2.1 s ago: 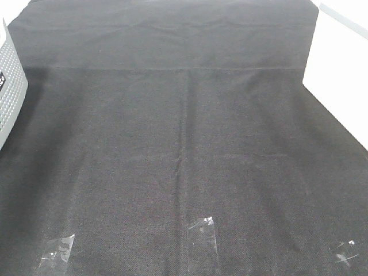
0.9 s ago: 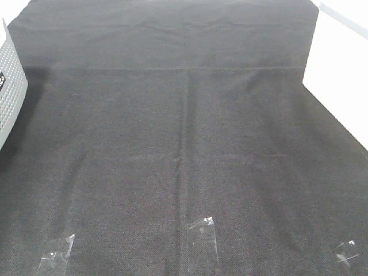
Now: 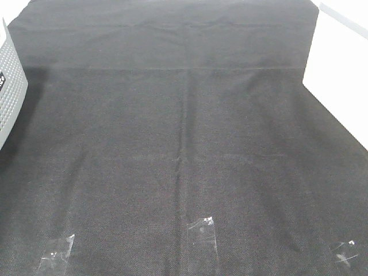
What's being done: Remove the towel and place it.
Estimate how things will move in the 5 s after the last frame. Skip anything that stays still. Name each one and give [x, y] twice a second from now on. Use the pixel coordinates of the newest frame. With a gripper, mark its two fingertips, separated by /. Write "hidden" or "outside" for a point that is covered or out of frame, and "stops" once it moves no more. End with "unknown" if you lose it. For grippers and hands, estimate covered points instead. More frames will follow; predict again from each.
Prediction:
blue towel: hidden hidden hidden hidden hidden hidden hidden hidden [17, 41] [27, 43] [40, 43]
right gripper: outside outside outside outside outside outside outside outside [293, 133]/[309, 103] [234, 86]/[240, 63] [176, 82]/[185, 61]

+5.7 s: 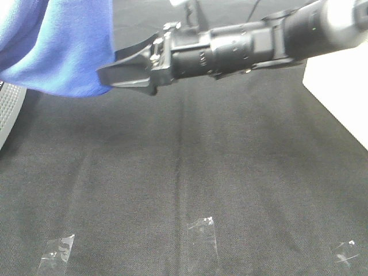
blue towel: [56, 44] [57, 44] [64, 47] [68, 51] [73, 52] [74, 53] [78, 51] [89, 38] [118, 32] [175, 52] [158, 55]
right gripper: [98, 76]/[112, 59] [87, 75]/[103, 58] [85, 72]/[102, 52] [85, 82]/[97, 66] [105, 86]/[108, 81] [104, 83]/[105, 81] [119, 84]/[121, 81] [137, 82]/[139, 79] outside outside outside

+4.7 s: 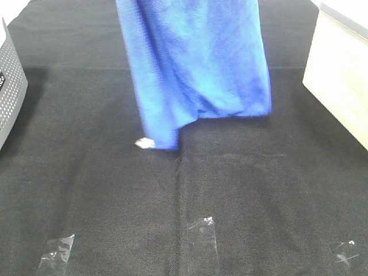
blue towel: [194, 59] [150, 49] [156, 43] [162, 41] [163, 42] [167, 43] [169, 46] [171, 49] [171, 50] [159, 50] [153, 67]

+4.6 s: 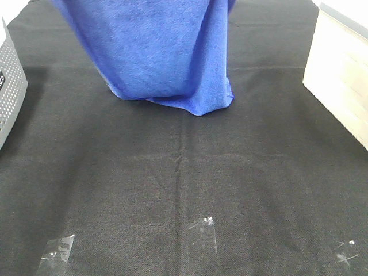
blue towel: [156, 49] [152, 71] [147, 93] [154, 124] [170, 161] [167, 194] [171, 200] [174, 200] [173, 198] [171, 196] [170, 196]
right gripper: outside outside [268, 92]/[264, 87] [277, 134]/[272, 129] [291, 205]/[286, 199] [297, 260]/[292, 255] outside outside outside outside outside

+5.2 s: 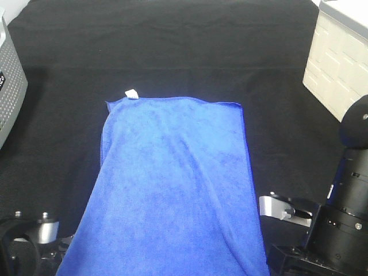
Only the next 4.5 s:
left gripper: outside outside outside outside [71, 253]/[0, 253] [66, 174]/[7, 174] [60, 81]/[18, 82] [68, 86]/[32, 89] [77, 92]/[47, 97] [88, 102]/[61, 108]
right gripper: outside outside outside outside [282, 220]/[339, 209] [287, 149]/[339, 145] [290, 66]/[334, 71] [264, 75]/[301, 80] [243, 86]/[275, 91] [237, 103]/[267, 108]

